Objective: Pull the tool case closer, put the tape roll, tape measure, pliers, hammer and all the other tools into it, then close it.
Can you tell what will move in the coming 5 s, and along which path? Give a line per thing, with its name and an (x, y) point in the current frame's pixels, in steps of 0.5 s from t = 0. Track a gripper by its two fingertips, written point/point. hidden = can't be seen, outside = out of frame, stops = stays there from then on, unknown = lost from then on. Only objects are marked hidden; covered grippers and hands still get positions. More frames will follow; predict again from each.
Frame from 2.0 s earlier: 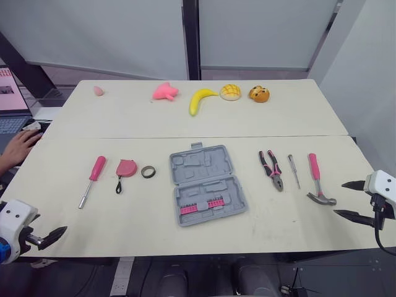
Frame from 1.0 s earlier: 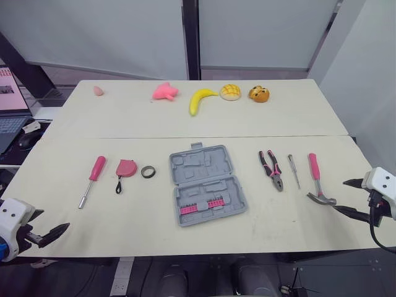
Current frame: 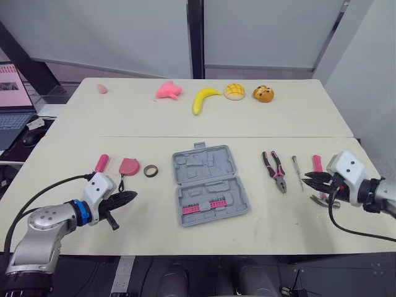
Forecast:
grey plastic tool case: (209, 185) (209, 185) (209, 185) (209, 185) (205, 186) (208, 195) (209, 207) (207, 212) (207, 218) (207, 221) (207, 222)
left gripper: (136, 192)/(137, 194) (147, 187)/(148, 189) (160, 188)/(161, 189) (170, 187)/(171, 190) (175, 184)/(176, 186) (179, 191)/(179, 193) (179, 201)/(180, 203) (177, 208)/(177, 209) (176, 212)/(176, 214) (176, 215)/(176, 217) (175, 216)/(175, 218)
right gripper: (304, 174)/(301, 179) (271, 166)/(270, 168) (243, 168)/(242, 170) (231, 172)/(231, 174) (230, 176)/(230, 177) (235, 189)/(234, 191) (238, 202)/(238, 204) (236, 207)/(236, 208) (236, 212)/(236, 214) stops

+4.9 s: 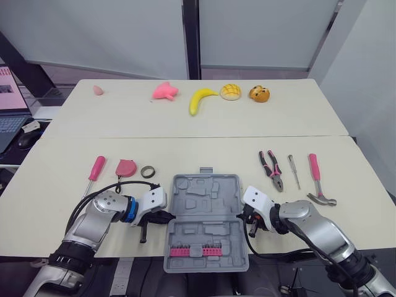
black tape roll: (148, 171) (148, 171) (148, 171) (148, 171) (148, 171) (148, 171) (148, 171) (148, 171) (148, 171) (148, 171) (156, 174)
left gripper: (175, 216)/(175, 218) (175, 217)/(175, 218) (150, 196)/(151, 199) (107, 191)/(116, 197) (53, 208)/(75, 219) (56, 205)/(79, 216) (64, 199)/(85, 209) (106, 178)/(117, 191) (137, 171)/(143, 184) (150, 169)/(154, 181) (159, 173)/(164, 183)
right gripper: (236, 215)/(236, 217) (236, 215)/(236, 217) (264, 202)/(264, 203) (302, 192)/(297, 200) (337, 188)/(324, 209) (324, 177)/(312, 202) (280, 167)/(272, 196) (244, 165)/(238, 196) (236, 166)/(230, 196) (233, 167)/(226, 197) (233, 169)/(226, 200)

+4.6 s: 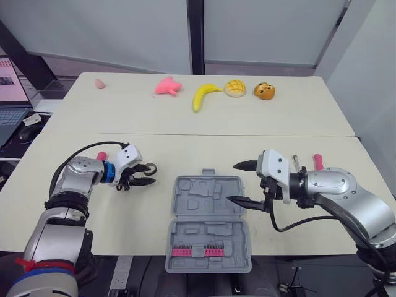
black tape roll: (148, 171) (158, 175) (168, 179) (179, 182) (182, 182) (183, 182) stops
left gripper: (152, 169)/(156, 181) (161, 174)/(166, 184) (171, 180)/(175, 187) (182, 184)/(186, 190) (185, 183)/(189, 189) (187, 180)/(190, 189) (186, 178)/(191, 193) (189, 180)/(190, 187) (191, 179)/(191, 186) (184, 174)/(185, 180) (158, 170)/(162, 176)
right gripper: (232, 167)/(226, 197) (233, 170)/(226, 200) (234, 172)/(226, 203) (235, 174)/(226, 204) (235, 175)/(226, 205) (235, 176)/(226, 206) (235, 176)/(226, 206) (232, 174)/(224, 204) (232, 173)/(223, 204) (232, 172)/(223, 202) (249, 172)/(238, 200)

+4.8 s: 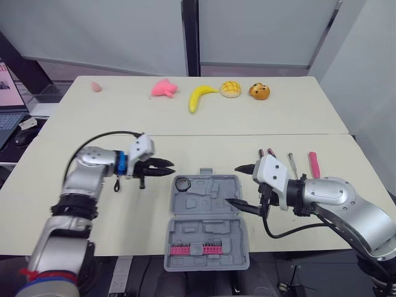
pink tape measure: hidden hidden hidden (127, 168) (127, 168) (128, 167) (131, 164) (130, 170) (130, 193) (132, 215) (130, 221)
left gripper: (174, 165)/(176, 171) (133, 178)/(142, 184) (92, 192)/(109, 198) (51, 206)/(75, 212) (80, 191)/(105, 193) (107, 177)/(129, 177) (119, 172)/(133, 172) (127, 180)/(129, 182) (132, 206)/(134, 207) (129, 230)/(131, 232) (121, 235)/(122, 236)
right gripper: (234, 170)/(225, 199) (271, 175)/(258, 200) (309, 180)/(292, 201) (346, 186)/(326, 202) (290, 175)/(277, 200) (243, 166)/(236, 198) (238, 165)/(231, 196) (238, 166)/(231, 197) (237, 171)/(231, 203) (231, 180)/(229, 216) (226, 187)/(226, 226)

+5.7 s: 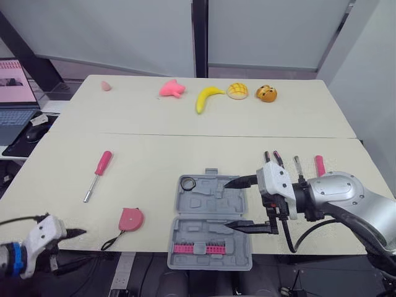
pink tape measure: (131, 220) (126, 225) (126, 225) (125, 225) (125, 226) (140, 219) (166, 207) (192, 195) (199, 192) (202, 190) (203, 189)
left gripper: (87, 231)/(97, 257) (123, 200)/(121, 230) (128, 209)/(125, 239) (130, 213)/(127, 241) (129, 214)/(127, 240) (144, 207)/(143, 232) (170, 195)/(169, 220) (195, 183)/(195, 208) (202, 180)/(202, 205) (205, 178)/(205, 203) (206, 177)/(206, 202)
right gripper: (223, 186)/(224, 225) (209, 190)/(211, 232) (209, 191)/(211, 233) (208, 192)/(211, 234) (208, 193)/(211, 235) (205, 193)/(208, 227) (201, 193)/(204, 212) (196, 193)/(199, 198) (198, 190)/(200, 192) (199, 190)/(202, 192) (198, 193)/(200, 195)

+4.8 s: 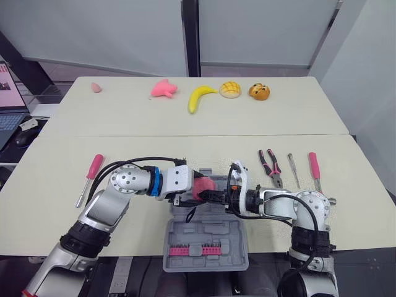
pink tape measure: (204, 189) (203, 190) (205, 190) (208, 189) (235, 205) (262, 221) (269, 225) stops
left gripper: (207, 176)/(207, 202) (206, 178)/(206, 203) (204, 174)/(204, 203) (203, 171)/(203, 202) (201, 184)/(198, 219) (199, 197)/(193, 236) (202, 199)/(197, 239) (205, 198)/(202, 238) (206, 196)/(202, 236) (207, 194)/(204, 235) (209, 197)/(205, 237)
right gripper: (198, 195)/(200, 196) (197, 191)/(200, 193) (200, 191)/(202, 193) (202, 191)/(204, 193) (229, 207)/(231, 209) (256, 223)/(258, 226) (262, 225)/(264, 227) (262, 222)/(265, 225) (286, 205)/(283, 235) (273, 211)/(275, 242) (269, 209)/(270, 238)

